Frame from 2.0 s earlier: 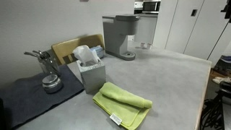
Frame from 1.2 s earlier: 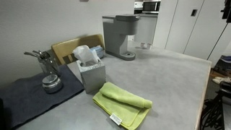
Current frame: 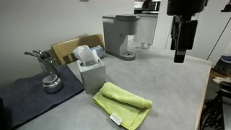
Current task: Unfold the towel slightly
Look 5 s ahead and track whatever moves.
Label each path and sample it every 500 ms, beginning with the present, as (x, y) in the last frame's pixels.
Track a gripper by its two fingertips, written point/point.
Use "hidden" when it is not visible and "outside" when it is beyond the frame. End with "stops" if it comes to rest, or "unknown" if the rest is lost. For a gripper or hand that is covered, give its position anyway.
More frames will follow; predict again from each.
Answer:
gripper: (173, 49)/(178, 61) (169, 50)/(172, 61) (155, 64)/(149, 74) (145, 74)/(135, 85) (135, 81)/(124, 94) (130, 82)/(121, 99) (128, 84)/(121, 103) (130, 88)/(123, 107) (131, 87)/(124, 105) (129, 79)/(120, 97) (128, 79)/(120, 96)

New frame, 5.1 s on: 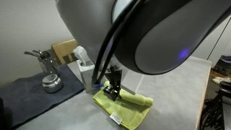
lime green towel: (123, 104) (123, 104) (123, 104) (123, 104) (125, 103) (126, 103) (128, 101) (131, 101) (135, 99) stops
gripper: (128, 80)/(119, 97) (129, 84)/(120, 101) (129, 88)/(123, 99) (127, 93)/(126, 95) (128, 92)/(127, 93) (132, 88)/(131, 89) (136, 86)/(136, 87) (140, 87)/(140, 87) (143, 83)/(142, 83) (144, 83)/(144, 83) (144, 78)/(141, 83)

